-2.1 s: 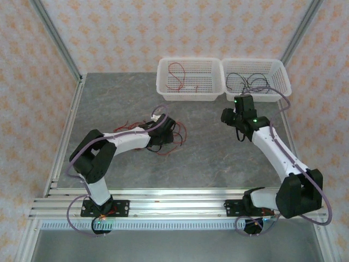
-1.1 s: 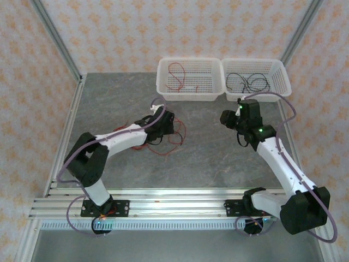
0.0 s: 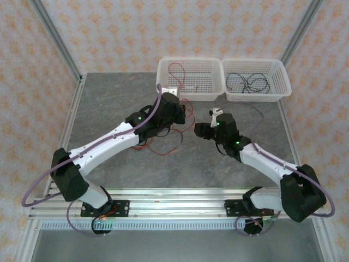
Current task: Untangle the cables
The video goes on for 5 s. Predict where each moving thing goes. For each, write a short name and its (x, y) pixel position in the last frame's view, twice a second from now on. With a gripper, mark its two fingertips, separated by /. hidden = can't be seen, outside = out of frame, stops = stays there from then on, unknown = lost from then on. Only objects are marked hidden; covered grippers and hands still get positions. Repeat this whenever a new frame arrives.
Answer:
red cable: (184, 115) (188, 110) (189, 111) (191, 111) (192, 112) (186, 90) (184, 64) (181, 63) (181, 76) (184, 83) (183, 84)
robot's left gripper: (182, 108)/(182, 108) (182, 104)/(182, 104) (180, 93)/(180, 93) (173, 74)/(173, 74) (174, 61)/(174, 61) (182, 58)/(182, 58) (175, 28)/(175, 28) (174, 25)/(174, 25) (186, 59)/(186, 59) (184, 79)/(188, 79) (177, 79)/(191, 78)
robot's right gripper: (196, 125)/(205, 125) (193, 122)/(200, 120) (196, 120)/(197, 120) (201, 137)/(201, 137) (203, 142)/(204, 142) (202, 145)/(210, 144) (203, 146)/(210, 146) (204, 148)/(211, 148) stops

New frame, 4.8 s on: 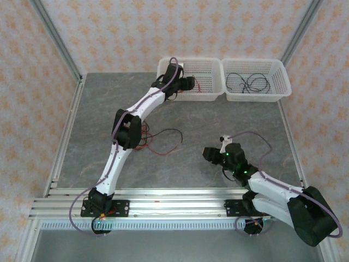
red cable: (134, 133) (134, 133) (134, 133) (134, 133) (134, 133) (134, 133) (136, 133) (144, 135) (154, 139) (159, 141) (157, 141)
red cable: (145, 142) (145, 142) (145, 142) (145, 142) (145, 142) (145, 142) (146, 142) (154, 145) (165, 149) (172, 150) (173, 150)
black cable: (159, 135) (159, 135) (159, 135) (159, 135) (159, 135) (159, 135) (160, 135) (167, 137) (176, 140) (182, 141) (182, 141)
black cable: (140, 134) (140, 134) (140, 134) (140, 134) (140, 134) (140, 134) (142, 135) (151, 137) (163, 141) (170, 142) (169, 142)
robot's left gripper: (179, 81)/(191, 81) (169, 68)/(184, 67) (141, 94)/(156, 91) (119, 116)/(134, 111) (108, 126)/(121, 120) (103, 131)/(116, 124) (104, 132)/(117, 125) (119, 144)/(132, 137) (139, 144)/(152, 139) (145, 136)/(159, 131) (140, 129)/(154, 124)
robot's right gripper: (204, 149)/(211, 149) (201, 150)/(208, 150) (182, 148)/(189, 147) (159, 148)/(166, 145) (144, 141)/(149, 139) (143, 137)/(149, 136) (145, 136)/(146, 136) (156, 131)/(156, 131) (175, 140)/(176, 140) (184, 140)/(190, 140) (169, 134)/(177, 132)

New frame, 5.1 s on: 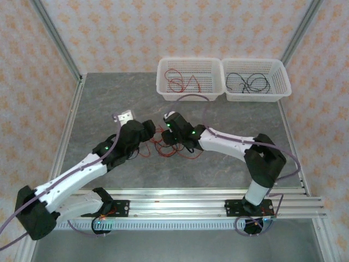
red cable: (157, 141) (154, 140) (152, 137) (156, 130) (159, 124) (163, 117) (167, 111) (176, 106) (197, 97) (210, 87) (211, 82)
red cable: (173, 150) (174, 150) (174, 149) (172, 147) (169, 142) (168, 143) (166, 143) stops
robot's left gripper: (136, 128)/(150, 123) (120, 131)/(134, 125) (120, 133)/(134, 126) (127, 140)/(142, 135) (143, 129)/(157, 127) (148, 120)/(164, 122) (150, 117)/(165, 119) (147, 122)/(153, 122) (141, 130)/(148, 129) (142, 130)/(142, 130) (135, 130)/(146, 128)
robot's right gripper: (166, 135)/(173, 132) (158, 132)/(163, 127) (157, 130)/(157, 130) (163, 117)/(163, 117) (160, 119)/(161, 119) (164, 112)/(164, 112) (167, 107)/(167, 107) (185, 101)/(185, 101) (208, 92)/(209, 92) (224, 83)/(224, 83) (222, 76)/(222, 76)

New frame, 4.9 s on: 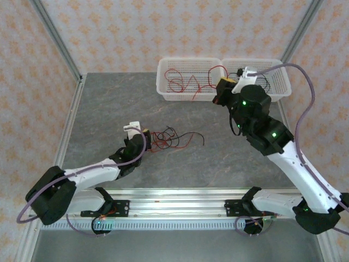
red cable: (212, 82) (207, 81) (203, 79) (198, 78) (198, 82) (198, 84) stops
red cable: (164, 142) (164, 142) (164, 142) (164, 142) (164, 142) (164, 142) (164, 142) (164, 142) (164, 142) (173, 143) (179, 144)
black cable: (182, 137) (182, 137) (182, 137) (182, 137) (182, 137) (182, 137) (182, 137) (182, 137) (181, 136) (185, 133) (190, 129)
black cable: (167, 138) (167, 138) (167, 138) (167, 138) (167, 138) (167, 138) (167, 138) (167, 138) (168, 137) (177, 134) (185, 133)
robot's left gripper: (137, 131)/(145, 130) (129, 122)/(140, 120) (123, 129)/(134, 125) (123, 130)/(135, 126) (128, 131)/(140, 127) (135, 136)/(147, 133) (145, 134)/(156, 132) (149, 135)/(157, 134) (153, 136)/(153, 136) (170, 119)/(170, 119) (180, 118)/(180, 118)
robot's right gripper: (222, 79)/(222, 79) (214, 67)/(214, 67) (206, 53)/(206, 53) (201, 71)/(203, 72) (200, 76)/(207, 78) (202, 80)/(210, 82) (205, 106)/(212, 107) (214, 112)/(222, 114) (216, 116)/(223, 118) (206, 125)/(213, 128) (185, 132)/(191, 134)

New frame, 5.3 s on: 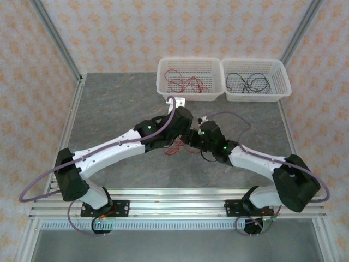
black cable: (191, 128) (191, 123) (193, 112) (187, 101) (180, 103) (186, 103) (192, 97) (204, 70) (216, 56) (227, 63) (237, 71)
robot's left gripper: (182, 117)/(182, 117) (187, 109)/(187, 109) (183, 96)/(183, 96) (172, 82)/(172, 82) (164, 87)/(164, 87) (174, 90)/(174, 90) (176, 91)/(177, 91) (160, 112)/(174, 112) (142, 121)/(156, 121) (138, 127)/(151, 125) (142, 128)/(157, 126)
robot's right gripper: (182, 135)/(188, 137) (187, 138)/(194, 140) (195, 138)/(201, 141) (199, 140)/(206, 143) (203, 125)/(210, 123) (187, 119)/(195, 111) (191, 107)/(191, 107) (210, 80)/(210, 80) (242, 59)/(243, 59) (260, 67)/(261, 67) (260, 74)/(260, 74)

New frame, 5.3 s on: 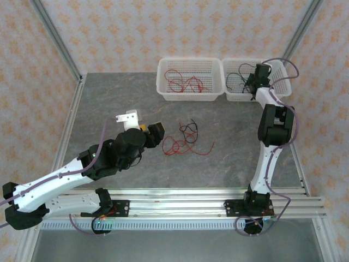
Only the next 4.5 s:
red cable: (184, 146) (184, 146) (184, 146) (184, 146) (184, 146) (185, 145) (186, 144) (183, 143) (181, 142) (182, 128)
black cable: (244, 75) (241, 78) (237, 80) stops
robot's left gripper: (145, 126)/(159, 123) (146, 130)/(161, 128) (152, 149)/(164, 149) (165, 150)/(175, 152) (168, 146)/(178, 149) (172, 144)/(176, 145) (183, 133)/(183, 133) (187, 131)/(187, 131) (190, 120)/(190, 120) (192, 106)/(192, 106)
robot's right gripper: (257, 79)/(257, 80) (257, 76)/(265, 81) (256, 75)/(266, 80) (242, 105)/(252, 109) (244, 107)/(253, 110) (245, 106)/(255, 110) (233, 109)/(241, 113) (191, 126)/(199, 128) (180, 137)/(188, 139) (184, 143)/(191, 144)

